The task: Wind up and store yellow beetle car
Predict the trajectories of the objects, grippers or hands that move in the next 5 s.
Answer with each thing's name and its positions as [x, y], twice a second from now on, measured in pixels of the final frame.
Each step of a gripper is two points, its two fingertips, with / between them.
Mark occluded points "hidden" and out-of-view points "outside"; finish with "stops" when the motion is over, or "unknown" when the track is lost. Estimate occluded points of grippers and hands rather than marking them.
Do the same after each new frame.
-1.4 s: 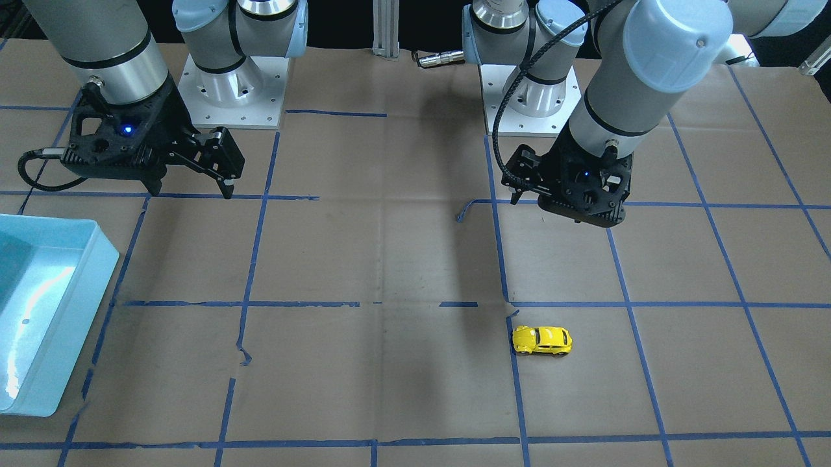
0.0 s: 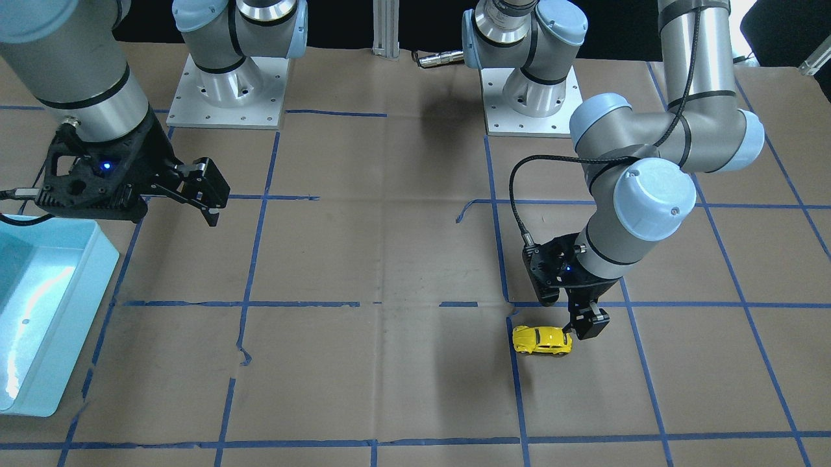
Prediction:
yellow beetle toy car: [541, 340] [541, 340] [541, 340] [541, 340] [541, 340] [541, 340] [535, 339] [523, 338] stops
robot's left gripper: [566, 328]/[547, 281] [554, 341]/[550, 294] [549, 351]/[545, 304] [548, 355]/[544, 308] [548, 357]/[544, 313] [547, 352]/[544, 322] [546, 348]/[544, 328] [522, 346]/[520, 326] stops
robot's right gripper: [214, 220]/[144, 217] [208, 206]/[137, 202] [214, 190]/[146, 186] [201, 187]/[132, 182] [178, 183]/[106, 177] [182, 193]/[111, 186] [198, 187]/[129, 179] [202, 185]/[132, 177] [201, 177]/[130, 169] stops

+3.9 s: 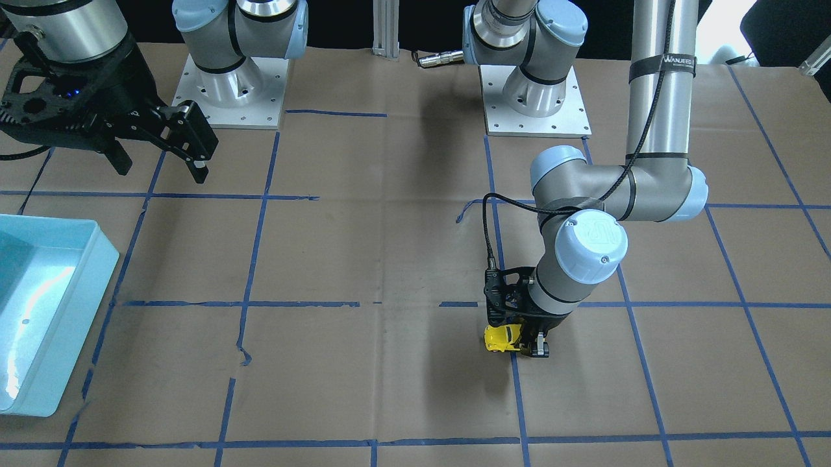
yellow beetle toy car: [514, 337] [517, 339] [520, 341] [523, 343] [532, 343] [540, 344] [549, 345] [559, 346] [568, 346] [578, 346] [587, 346]
robot's left gripper: [518, 345]/[516, 325] [518, 348]/[516, 328] [519, 349]/[517, 330] [527, 351]/[524, 331] [538, 352]/[535, 333] [547, 353]/[544, 334] [554, 354]/[550, 334] [565, 355]/[561, 336] [573, 356]/[569, 336] [585, 356]/[582, 336] [598, 356]/[594, 336]

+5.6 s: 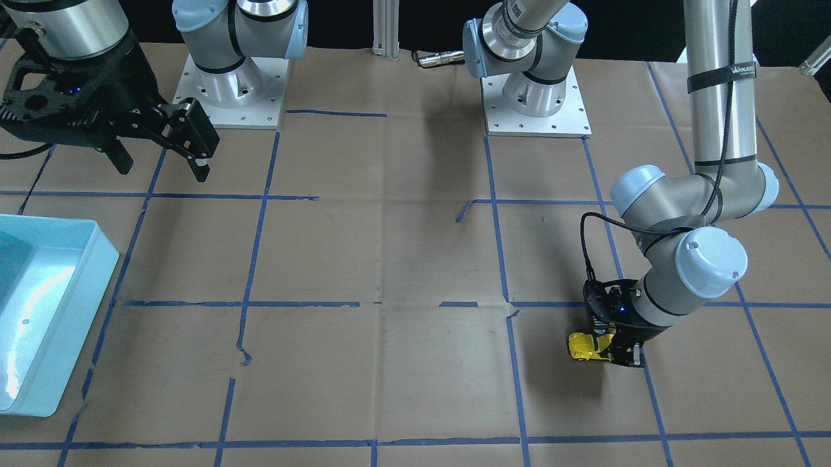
yellow beetle toy car: [599, 346] [603, 346] [608, 345] [533, 344] [397, 347] [240, 353] [122, 358] stops
robot's left gripper: [604, 355]/[600, 336] [610, 355]/[606, 335] [615, 355]/[610, 335] [621, 363]/[610, 320] [608, 334]/[582, 287] [604, 279]/[553, 242] [619, 225]/[553, 213] [612, 205]/[547, 201] [608, 199]/[544, 195] stops
robot's right gripper: [202, 176]/[131, 169] [202, 175]/[132, 169] [202, 176]/[131, 169] [203, 177]/[133, 170] [203, 177]/[133, 171] [204, 180]/[133, 173] [207, 197]/[134, 199] [211, 246]/[142, 278] [173, 310]/[121, 361] [141, 343]/[106, 398] [121, 326]/[93, 378]

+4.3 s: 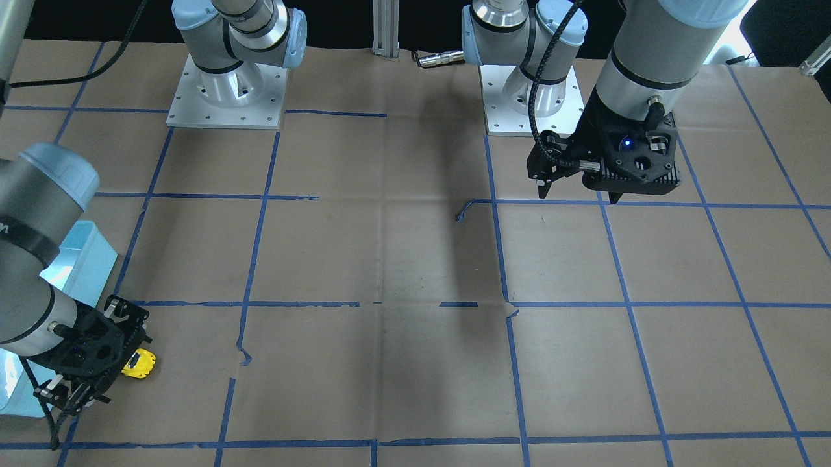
yellow beetle toy car: [122, 358] [122, 358] [122, 358] [122, 358] [121, 360] [120, 361] [111, 358] [78, 343] [48, 329] [28, 316] [7, 303]
robot's right gripper: [148, 340]/[107, 395] [124, 334]/[94, 387] [126, 315]/[97, 366] [121, 327]/[90, 377] [126, 333]/[96, 382] [128, 336]/[98, 382] [117, 346]/[102, 366] [102, 328]/[81, 347] [34, 314]/[4, 326] outside outside

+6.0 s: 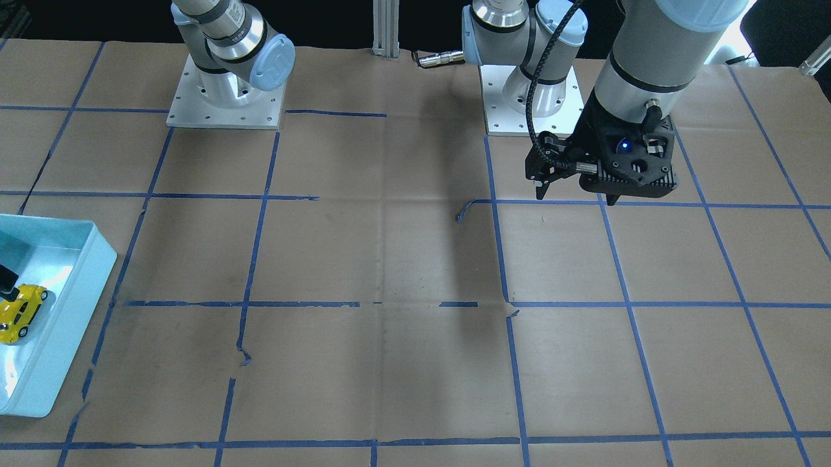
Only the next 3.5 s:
robot's right gripper: [13, 298]/outside outside [59, 212]/outside [134, 194]/[79, 173] [210, 186]/[154, 167] [234, 184]/[176, 168] [245, 176]/[182, 171] [244, 170]/[181, 168]

